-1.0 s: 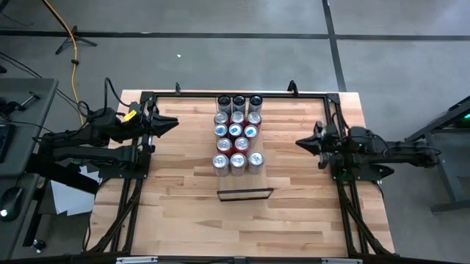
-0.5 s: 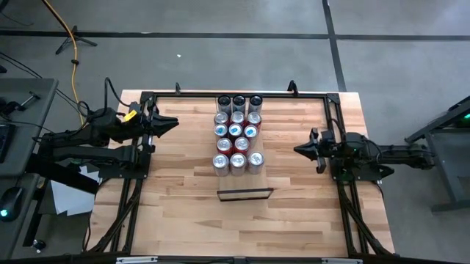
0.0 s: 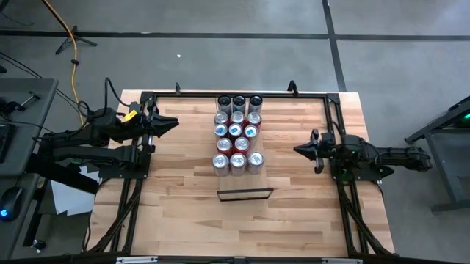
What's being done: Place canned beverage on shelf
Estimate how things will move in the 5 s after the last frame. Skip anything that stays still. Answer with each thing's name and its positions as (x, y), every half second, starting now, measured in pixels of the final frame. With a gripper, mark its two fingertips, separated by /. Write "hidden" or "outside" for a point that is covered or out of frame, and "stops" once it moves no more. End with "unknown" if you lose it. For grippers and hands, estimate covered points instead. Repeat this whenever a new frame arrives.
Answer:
robot's left gripper: (179, 120)/(179, 120) (179, 120)/(179, 120) (153, 121)/(153, 121) (153, 130)/(153, 130) (165, 136)/(165, 136) (189, 152)/(189, 152) stops

